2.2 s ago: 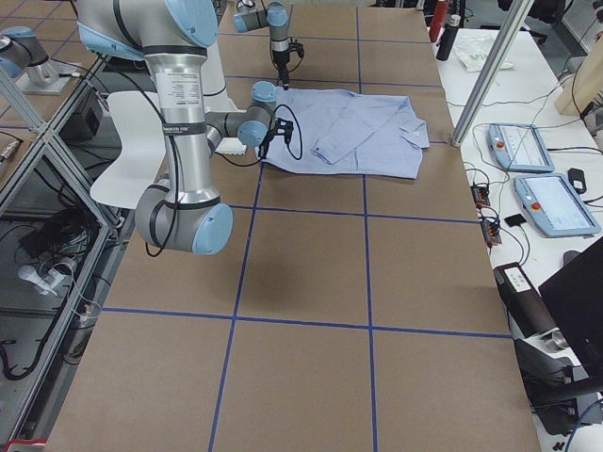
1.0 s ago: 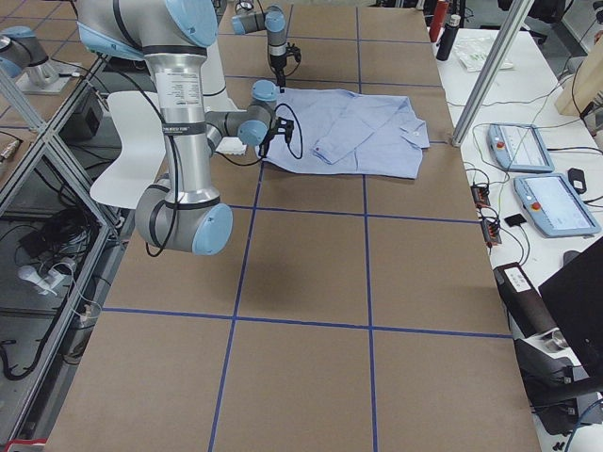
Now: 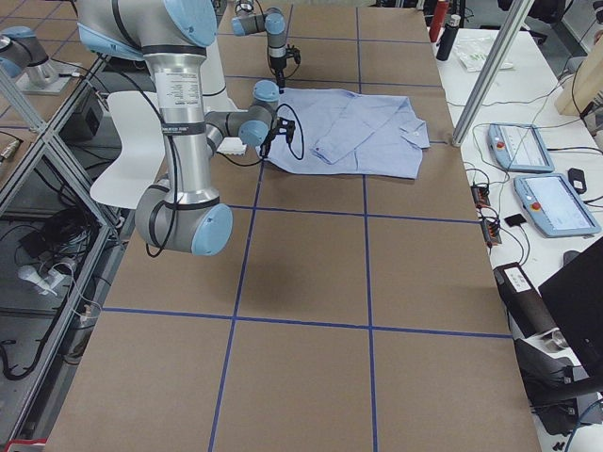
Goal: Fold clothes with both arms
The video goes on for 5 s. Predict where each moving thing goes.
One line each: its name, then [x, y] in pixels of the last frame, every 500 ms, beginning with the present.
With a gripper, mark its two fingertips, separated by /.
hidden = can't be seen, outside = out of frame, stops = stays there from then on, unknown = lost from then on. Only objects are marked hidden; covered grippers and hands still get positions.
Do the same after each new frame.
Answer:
robot's left gripper: [280, 88]/[281, 94] [279, 88]/[280, 94] [278, 88]/[280, 93] [278, 88]/[279, 92] [278, 89]/[278, 90] [277, 85]/[277, 85] [270, 80]/[270, 80] [261, 78]/[261, 78] [276, 75]/[276, 75] [296, 75]/[296, 75] [305, 72]/[305, 72]
robot's right gripper: [265, 157]/[265, 157] [266, 158]/[266, 158] [266, 159]/[266, 159] [266, 159]/[266, 159] [266, 159]/[266, 159] [269, 155]/[269, 155] [265, 146]/[265, 146] [258, 142]/[258, 143] [276, 149]/[276, 149] [295, 150]/[295, 150] [307, 147]/[307, 147]

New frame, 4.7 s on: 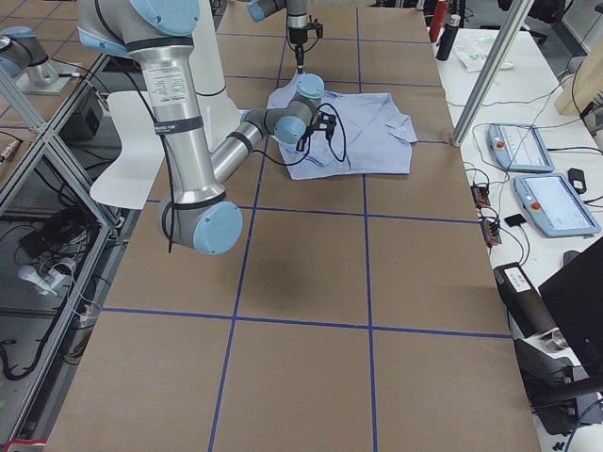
light blue shirt: [340, 131] [346, 130] [351, 130] [356, 129] [359, 127] [362, 127] [364, 127] stops
robot's left gripper: [300, 74]/[300, 74] [307, 71]/[307, 71] [315, 68]/[315, 68] [328, 68]/[328, 68] [344, 68]/[344, 68] [356, 61]/[356, 61] [363, 67]/[363, 67] [368, 71]/[368, 71] [373, 70]/[373, 70] [375, 73]/[375, 73] [379, 75]/[379, 75]
robot's right gripper: [300, 149]/[300, 149] [312, 148]/[312, 148] [325, 149]/[325, 149] [338, 146]/[338, 146] [353, 145]/[353, 145] [364, 146]/[364, 146] [376, 145]/[376, 145] [385, 145]/[385, 145] [392, 147]/[392, 147] [394, 150]/[394, 150] [395, 153]/[395, 153]

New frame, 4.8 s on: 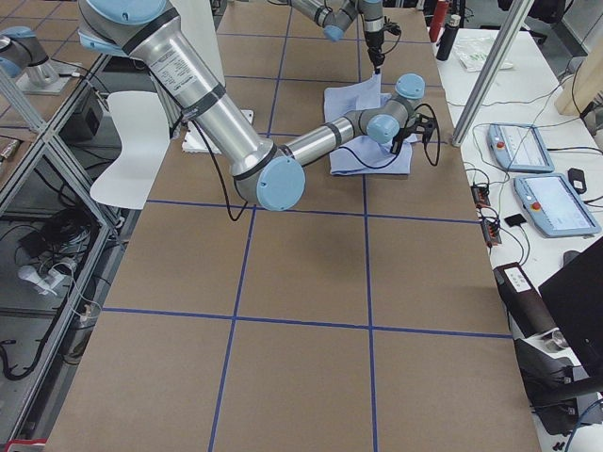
robot's left gripper: [377, 74]/[378, 74] [381, 76]/[381, 76] [383, 74]/[383, 74] [386, 73]/[386, 73] [387, 75]/[388, 75] [388, 75]/[388, 75] [385, 73]/[390, 75] [383, 66]/[393, 70] [382, 64]/[392, 68] stops
robot's right gripper: [395, 153]/[395, 153] [396, 153]/[396, 153] [398, 151]/[398, 151] [399, 152]/[399, 153] [400, 152]/[400, 152] [400, 149]/[400, 149] [402, 146]/[399, 156] [395, 139]/[388, 158] [366, 149]/[360, 168] [346, 158]/[341, 177] [341, 163]/[337, 179]

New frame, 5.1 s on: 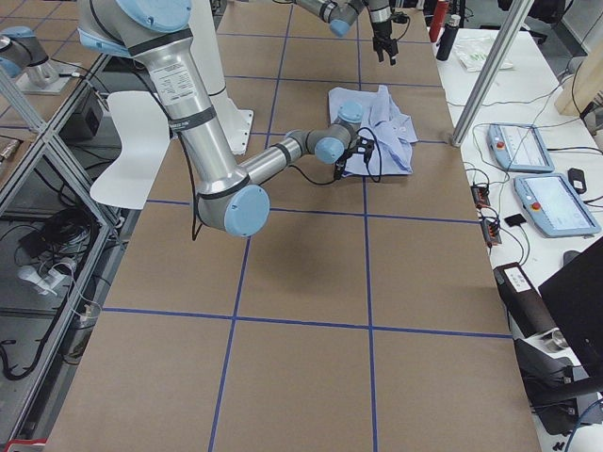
light blue shirt: [371, 133] [371, 133] [365, 139] [355, 148] [333, 156] [306, 163] [279, 171] stops
robot's left gripper: [382, 62]/[392, 66] [381, 62]/[392, 65] [381, 62]/[391, 65] [380, 60]/[391, 63] [378, 59]/[388, 62] [373, 61]/[383, 64] [359, 72]/[367, 76] [321, 96]/[329, 100] [307, 116]/[316, 122] stops
robot's right gripper: [341, 163]/[337, 178] [342, 166]/[340, 175] [342, 169]/[342, 169] [322, 171]/[322, 171] [267, 170]/[267, 170] [224, 152]/[224, 152] [236, 142]/[231, 147] [289, 126]/[277, 144] [310, 119]/[301, 140] [314, 116]/[305, 137] [315, 115]/[305, 137]

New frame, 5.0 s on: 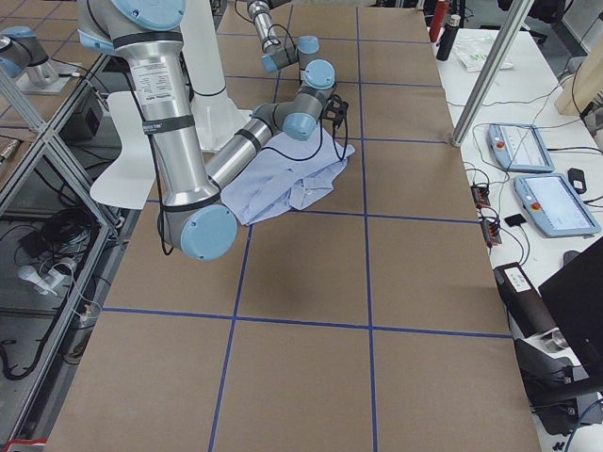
light blue shirt: [277, 171] [277, 171] [277, 171] [278, 170] [297, 161] [318, 152] [330, 148] [341, 145] [351, 143] stops
robot's left gripper: [308, 120]/[315, 125] [309, 123]/[313, 126] [310, 124]/[310, 124] [314, 121]/[314, 121] [337, 113]/[337, 113] [364, 113]/[364, 113] [389, 111]/[389, 111] [404, 109]/[404, 109] [406, 108]/[406, 108] [407, 108]/[407, 108] [401, 104]/[409, 105]
robot's right gripper: [315, 115]/[305, 137] [315, 116]/[305, 137] [315, 116]/[306, 137] [316, 117]/[306, 138] [318, 116]/[309, 138] [320, 116]/[310, 138] [322, 116]/[313, 138] [325, 115]/[316, 136] [326, 114]/[317, 136] [325, 115]/[317, 137] [326, 119]/[321, 141]

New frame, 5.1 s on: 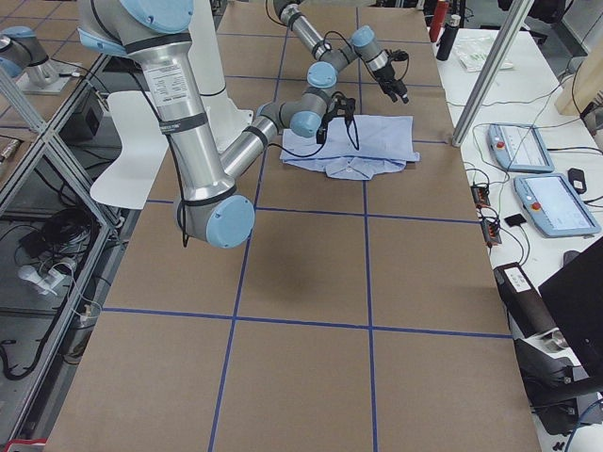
robot's left gripper: [397, 102]/[406, 103] [378, 90]/[386, 91] [374, 88]/[381, 89] [373, 88]/[381, 89] [372, 88]/[380, 89] [372, 88]/[379, 89] [371, 88]/[379, 89] [369, 89]/[378, 89] [369, 89]/[377, 89] stops
robot's right gripper: [326, 121]/[322, 142] [334, 127]/[335, 145] [346, 130]/[349, 145] [349, 136]/[353, 150] [348, 143]/[352, 156] [348, 150]/[353, 162] [348, 159]/[354, 171] [347, 168]/[353, 180] [350, 165]/[356, 178] [354, 156]/[362, 170] [362, 155]/[370, 169]

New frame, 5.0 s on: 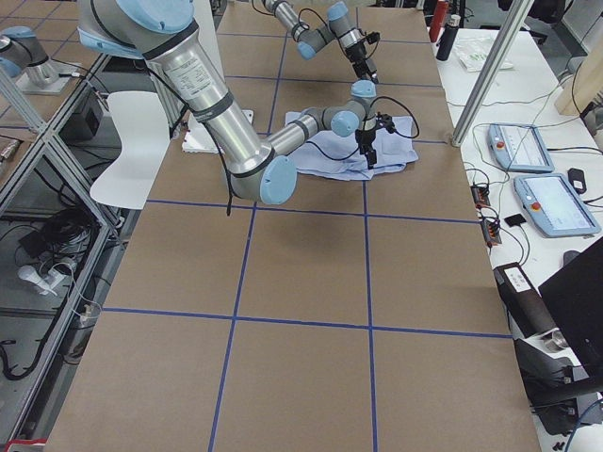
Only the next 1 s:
robot's right gripper: [362, 155]/[370, 169] [365, 160]/[374, 173] [370, 163]/[380, 176]

